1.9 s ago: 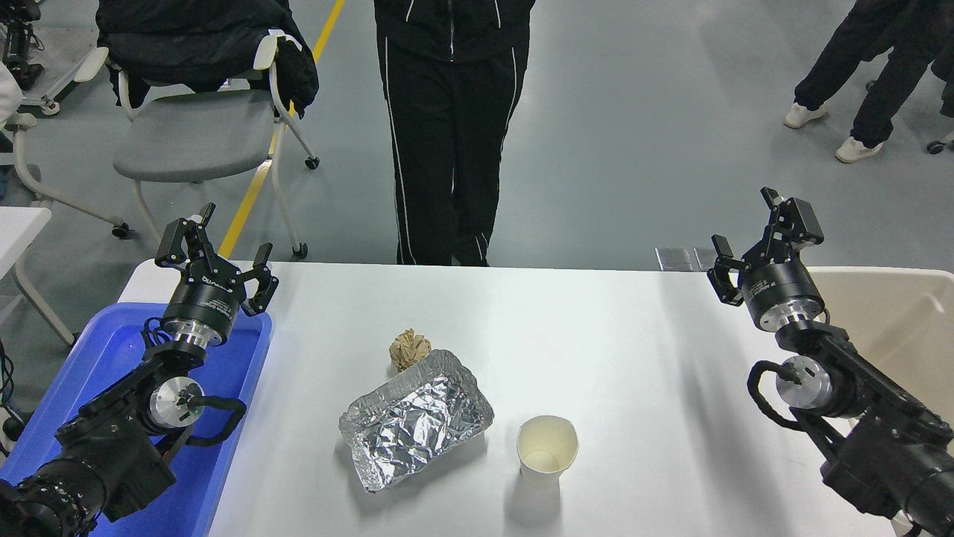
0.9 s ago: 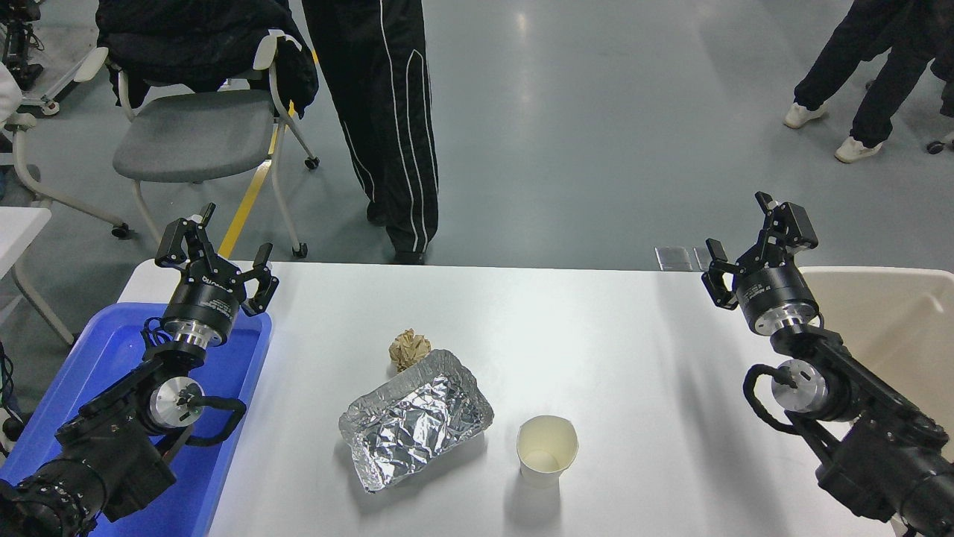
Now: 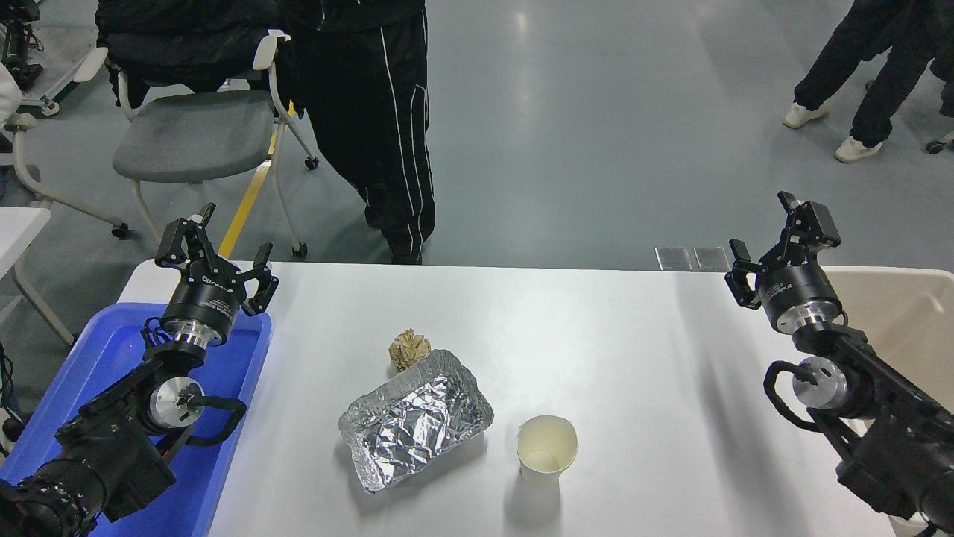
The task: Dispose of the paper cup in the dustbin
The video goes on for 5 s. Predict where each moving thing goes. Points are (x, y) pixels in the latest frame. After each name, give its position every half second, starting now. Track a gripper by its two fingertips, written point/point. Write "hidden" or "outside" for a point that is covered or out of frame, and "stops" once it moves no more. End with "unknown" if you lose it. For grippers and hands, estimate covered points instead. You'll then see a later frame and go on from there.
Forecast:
white paper cup: (547, 449) (547, 449) (547, 449) (547, 449) (547, 449) (547, 449) (547, 449) (547, 448) (548, 442) (542, 425) (510, 326)
robot's right gripper: (786, 189)/(740, 232) (743, 167)/(719, 217) (680, 177)/(702, 217) (573, 227)/(620, 233) (508, 359)/(554, 336) (512, 429)/(555, 398) (528, 434)/(572, 409) (536, 446)/(572, 426) (560, 434)/(560, 434) (553, 427)/(553, 427) (536, 340)/(536, 340)

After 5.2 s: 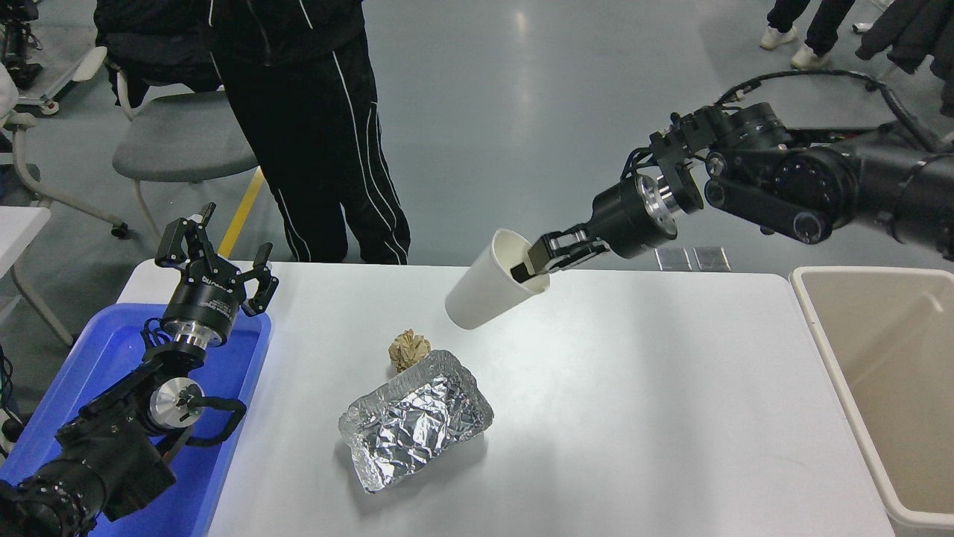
white paper cup: (495, 280) (493, 162) (633, 120) (831, 163) (932, 207) hidden (920, 373) (915, 371) hidden hidden hidden
robot's right gripper: (508, 275)/(508, 275) (509, 174)/(509, 174) (667, 131)/(667, 131) (862, 167)/(862, 167) outside outside (932, 385)/(932, 385) (911, 353)/(951, 406) (948, 198)/outside (897, 34)/(888, 103) outside/(820, 54)

